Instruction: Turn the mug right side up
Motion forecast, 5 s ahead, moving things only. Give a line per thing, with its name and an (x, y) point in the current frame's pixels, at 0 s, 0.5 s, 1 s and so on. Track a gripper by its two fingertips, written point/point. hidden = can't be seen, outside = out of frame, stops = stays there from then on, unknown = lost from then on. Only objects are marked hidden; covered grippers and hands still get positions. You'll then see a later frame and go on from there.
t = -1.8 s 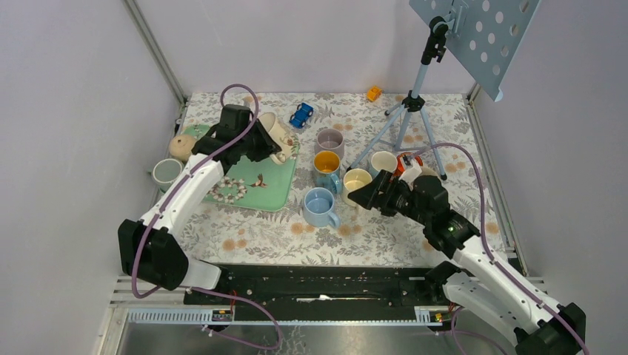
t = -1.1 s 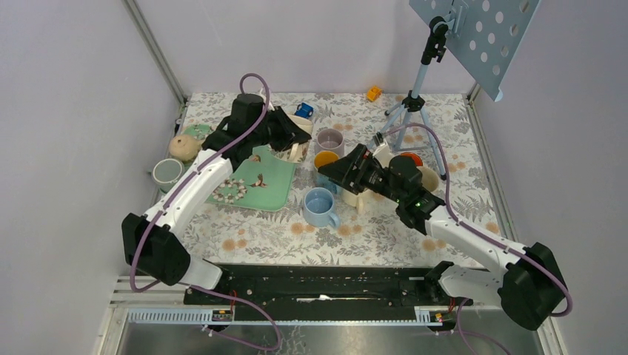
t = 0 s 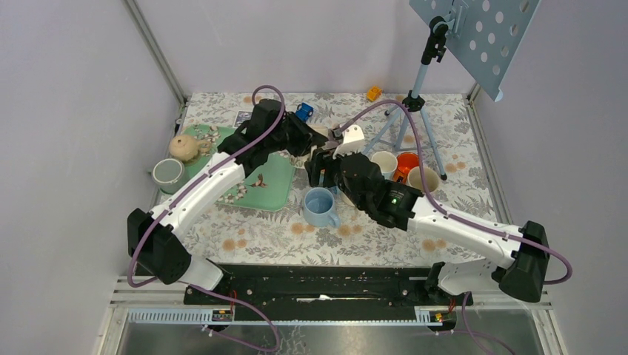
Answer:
cream mug with green interior: (312, 147) (313, 151) (315, 153) (318, 156) (322, 160) (325, 163) (327, 165) (328, 166) (329, 167) (336, 169) (349, 187)
robot's left gripper: (325, 141)/(327, 138) (329, 143)/(331, 141) (330, 143)/(332, 141) (331, 141)/(333, 139) (340, 142)/(342, 140) (344, 147)/(349, 142) (344, 149)/(356, 138) (341, 149)/(358, 136) (342, 150)/(359, 137) (343, 150)/(361, 138) (339, 137)/(357, 126)
robot's right gripper: (305, 163)/(328, 156) (306, 160)/(323, 155) (312, 158)/(318, 157) (314, 157)/(320, 156) (322, 159)/(327, 157) (327, 161)/(332, 159) (328, 163)/(333, 161) (328, 162)/(333, 161) (330, 163)/(335, 162) (336, 165)/(341, 164) (344, 173)/(349, 172)

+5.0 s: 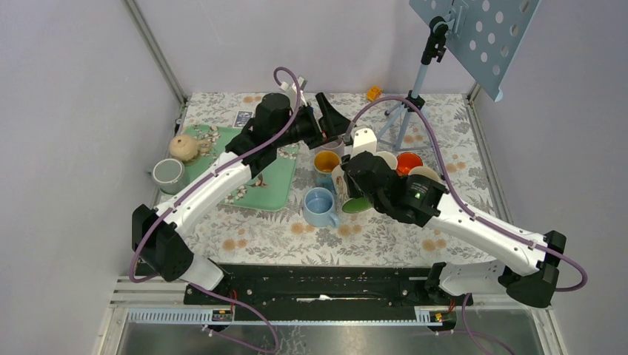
cream mug with green interior: (350, 188) (364, 198) (378, 229) (387, 252) (387, 245) (387, 234) (387, 226) (388, 221) stops
robot's left gripper: (338, 135)/(356, 125) (323, 141)/(343, 132) (310, 164)/(330, 158) (309, 171)/(329, 166) stops
robot's right gripper: (346, 176)/(351, 174) (357, 184)/(362, 183) (366, 209)/(371, 207) (375, 230)/(380, 229) (375, 221)/(380, 220) (373, 205)/(378, 204) (377, 200)/(381, 200) (378, 195)/(382, 195) (378, 194)/(383, 193) (377, 188)/(384, 187) (376, 183)/(385, 182)

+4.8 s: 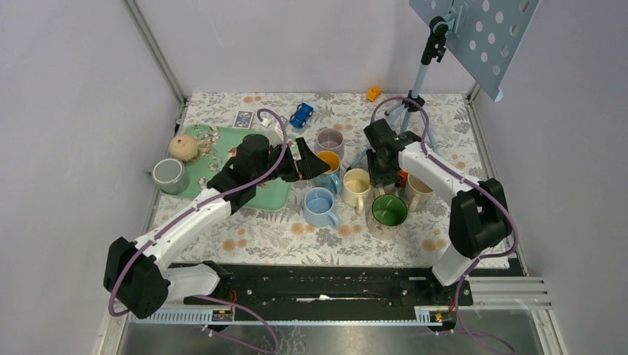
grey mug: (170, 176) (170, 176) (170, 176) (170, 176) (170, 176) (172, 176) (174, 176) (175, 176) (177, 176) (186, 176) (213, 176)
robot's left gripper: (310, 168)/(329, 166) (309, 169)/(328, 167) (298, 171)/(319, 168) (253, 165)/(279, 154) (191, 172)/(214, 151) (155, 174)/(170, 149) (145, 174)/(156, 150) (149, 180)/(160, 157) (152, 182)/(162, 159) (165, 187)/(173, 162) (191, 188)/(200, 163)
robot's right gripper: (375, 185)/(384, 184) (374, 179)/(389, 179) (363, 179)/(391, 178) (358, 177)/(384, 177) (352, 179)/(376, 178) (347, 183)/(370, 181) (345, 186)/(368, 183) stops

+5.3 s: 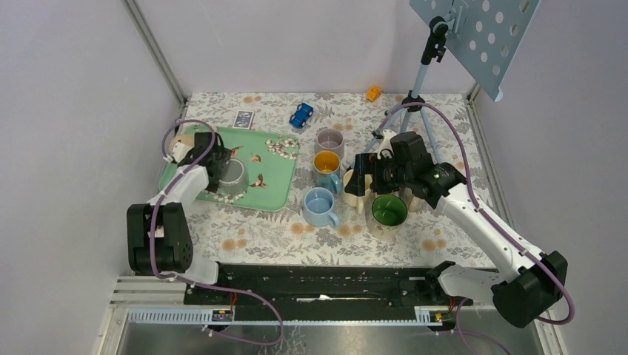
grey mug: (231, 177) (248, 172) (253, 170) (261, 165) (272, 157) (278, 151) (279, 148) (280, 152) (281, 154) hidden hidden
robot's left gripper: (216, 183)/(225, 158) (235, 171)/(250, 149) (235, 177)/(256, 160) (242, 179)/(264, 165) (268, 173)/(290, 162) (269, 151)/(292, 142) (247, 153)/(270, 145) (277, 163)/(298, 158) (269, 161)/(292, 155) (273, 165)/(292, 163) (276, 166)/(286, 165)
robot's right gripper: (346, 189)/(369, 186) (346, 189)/(370, 186) (346, 189)/(370, 186) (349, 189)/(373, 186) (351, 191)/(376, 188) (352, 192)/(376, 189) (353, 193)/(377, 190) (355, 196)/(379, 193) stops

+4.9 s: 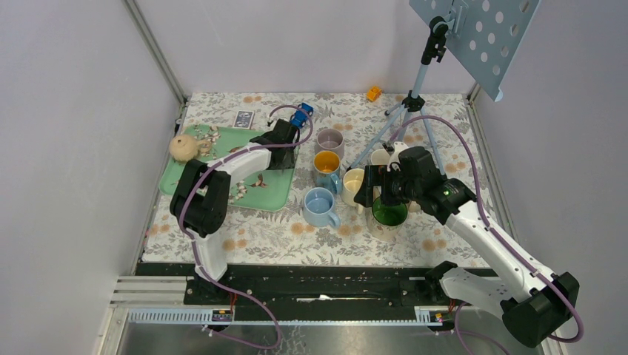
grey mug: hidden hidden hidden hidden (283, 148) (288, 139) (298, 124) (306, 114) (310, 109) (315, 103) (316, 100)
robot's left gripper: (275, 166)/(287, 165) (278, 165)/(282, 165) (276, 164)/(281, 164) (276, 157)/(280, 156) (276, 154)/(280, 153) (279, 146)/(283, 145) (289, 133)/(292, 131) (297, 126)/(301, 124) (303, 117)/(306, 114) stops
robot's right gripper: (355, 199)/(379, 196) (355, 199)/(379, 196) (355, 198)/(380, 196) (354, 197)/(379, 196) (352, 194)/(375, 194) (335, 178)/(355, 182) (307, 161)/(323, 168) (298, 142)/(307, 153) (301, 127)/(302, 138) (302, 123)/(300, 131) (306, 120)/(304, 125)

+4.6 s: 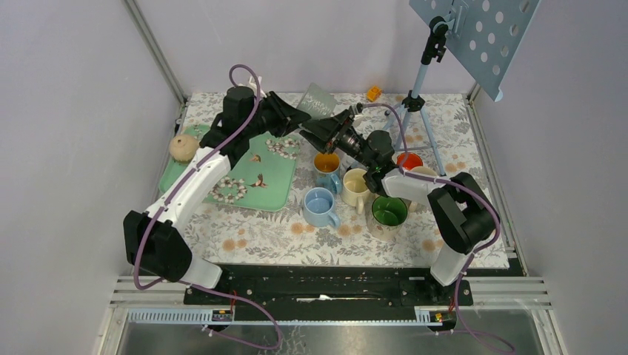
grey mug: (316, 102) (316, 100) (317, 98) (317, 100) (322, 111) (331, 124) (344, 135) (363, 156) (370, 179) (360, 205) (354, 228)
robot's left gripper: (307, 118)/(309, 115) (307, 116)/(309, 113) (309, 115)/(311, 112) (310, 119)/(311, 116) (309, 133)/(315, 122) (304, 138)/(314, 125) (295, 147)/(310, 136) (292, 150)/(308, 141) stops
robot's right gripper: (303, 122)/(301, 130) (306, 120)/(304, 125) (304, 121)/(302, 125) (303, 125)/(303, 128) (308, 138)/(310, 140) (318, 150)/(321, 152) (331, 161)/(335, 163) (356, 184)/(360, 185) (364, 212)/(369, 212) (360, 236)/(366, 236) (361, 251)/(367, 250)

